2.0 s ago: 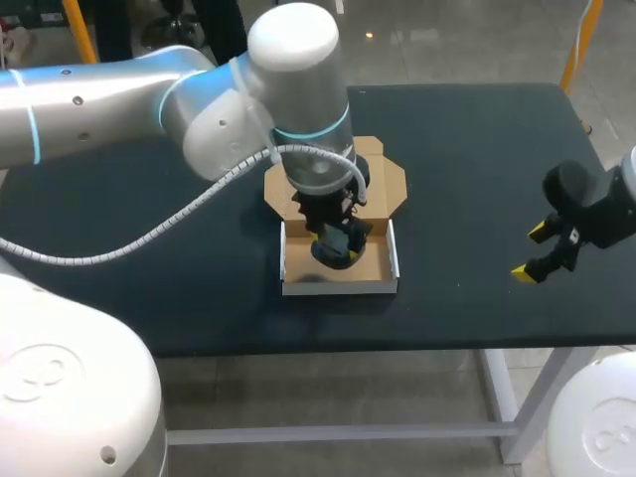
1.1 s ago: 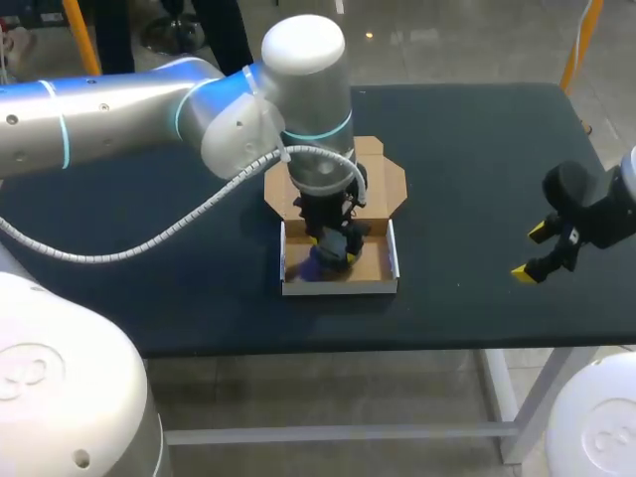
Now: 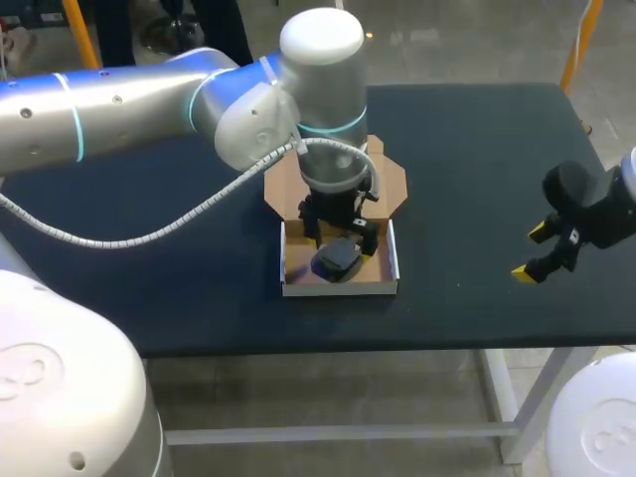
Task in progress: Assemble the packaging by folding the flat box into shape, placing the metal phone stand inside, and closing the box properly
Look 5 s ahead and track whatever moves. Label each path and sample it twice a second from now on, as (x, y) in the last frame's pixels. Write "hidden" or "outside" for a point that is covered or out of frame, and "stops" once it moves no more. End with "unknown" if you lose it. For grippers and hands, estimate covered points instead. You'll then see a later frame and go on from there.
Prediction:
white cardboard box: (337, 218) (337, 218) (337, 218) (337, 218) (338, 220) (340, 223) (341, 231) stops
dark metal phone stand: (338, 258) (338, 258) (338, 258) (338, 259) (338, 260) (340, 264) (341, 274) stops
robot's left gripper: (341, 248) (341, 251) (340, 251) (342, 255) (336, 272) (339, 286) (342, 297) (343, 301) (348, 285) (324, 260) (289, 235)

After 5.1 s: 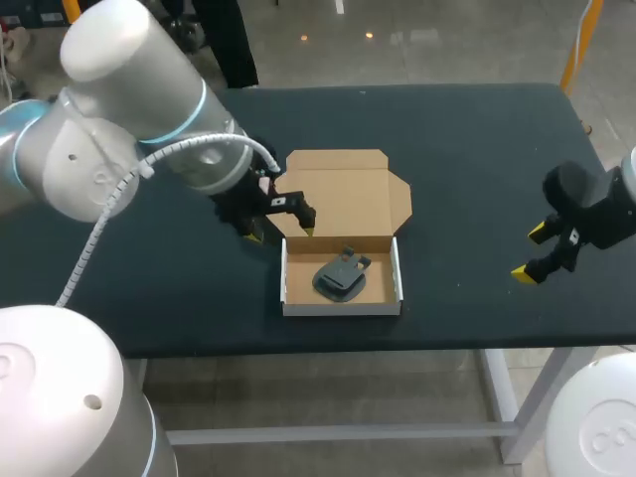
robot's left gripper: (282, 231) (260, 215) (251, 210) (247, 206) (232, 202) (241, 193) (256, 192) (274, 198) (285, 199) (291, 197) (293, 199)
robot's right gripper: (531, 253) (523, 241) (513, 209) (489, 179) (472, 172) (459, 161) (446, 154) (440, 152) stops

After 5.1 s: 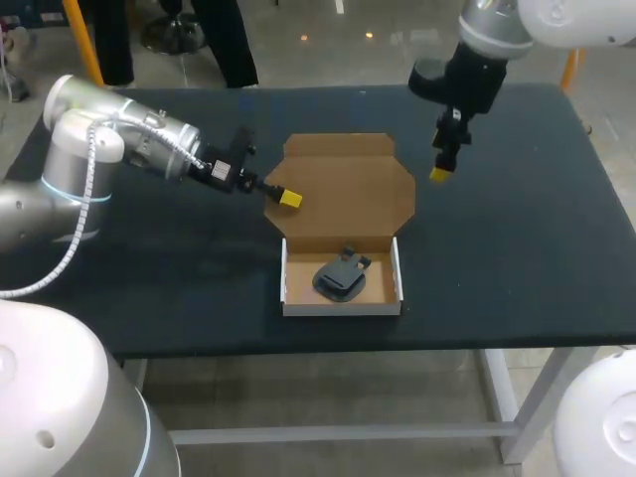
white cardboard box: (340, 226) (340, 226) (340, 226) (340, 226) (340, 228) (341, 233) (341, 238) (341, 242) stops
robot's left gripper: (293, 198) (294, 197) (294, 197) (293, 197) (292, 198) (293, 203) (294, 206) (291, 210) (292, 213) stops
robot's right gripper: (439, 156) (438, 158) (437, 158) (435, 152) (430, 150) (423, 147) (412, 143) (407, 142) (406, 143) (405, 144) (395, 131)

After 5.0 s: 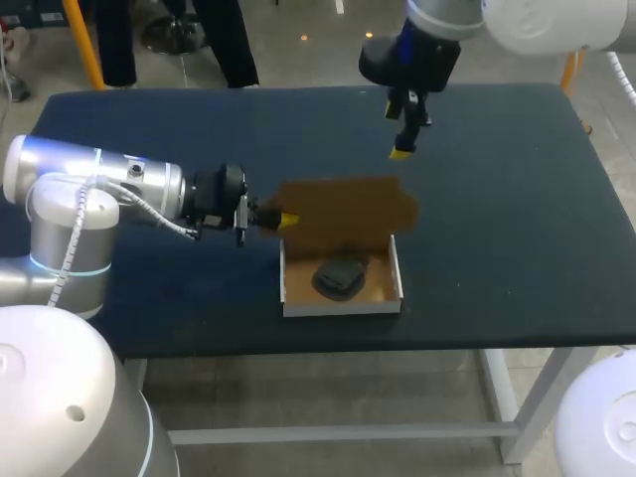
robot's right gripper: (395, 131) (373, 127) (358, 130) (347, 144) (340, 157) (338, 169) (340, 180) (338, 185) (336, 186) (336, 189) (340, 169)

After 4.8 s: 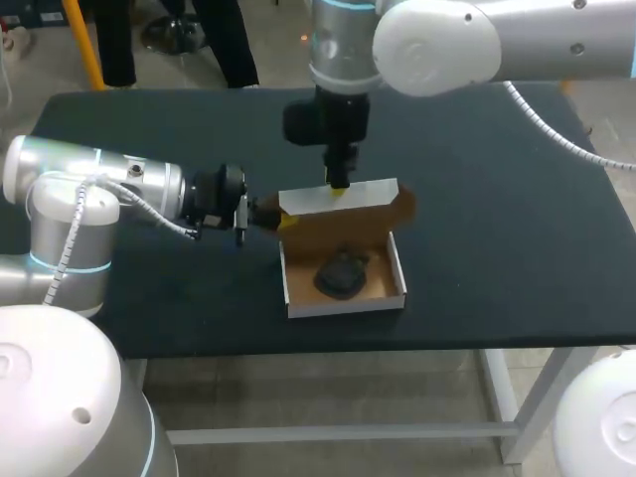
white cardboard box: (341, 247) (341, 248) (342, 248) (341, 250) (340, 252) (341, 257) (341, 264) (341, 268) stops
robot's left gripper: (290, 215) (290, 216) (290, 216) (290, 215) (291, 217) (290, 222) (290, 230) (290, 237) (291, 243) stops
robot's right gripper: (335, 182) (351, 153) (359, 138) (360, 139) (367, 144) (375, 151) (378, 157) (382, 166) (395, 171) (403, 179) (404, 182)

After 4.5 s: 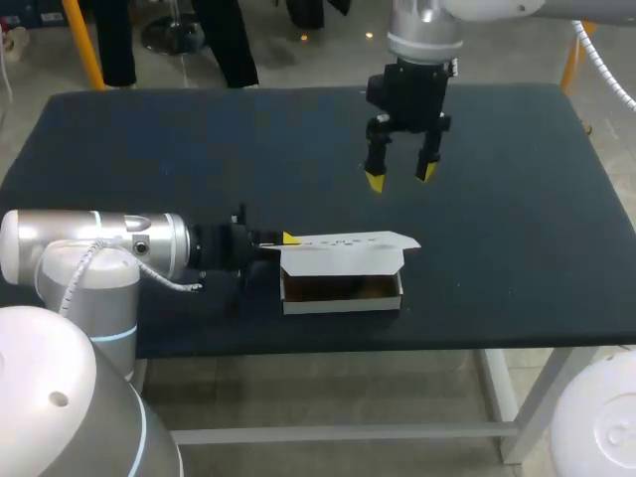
robot's left gripper: (291, 246) (291, 246) (291, 246) (291, 246) (291, 246) (291, 246) (291, 249) (291, 250) (291, 252) (291, 256) (279, 257)
robot's right gripper: (403, 179) (404, 182) (416, 197) (415, 199) (408, 220) (406, 229) (404, 233) (401, 237) (402, 244) stops

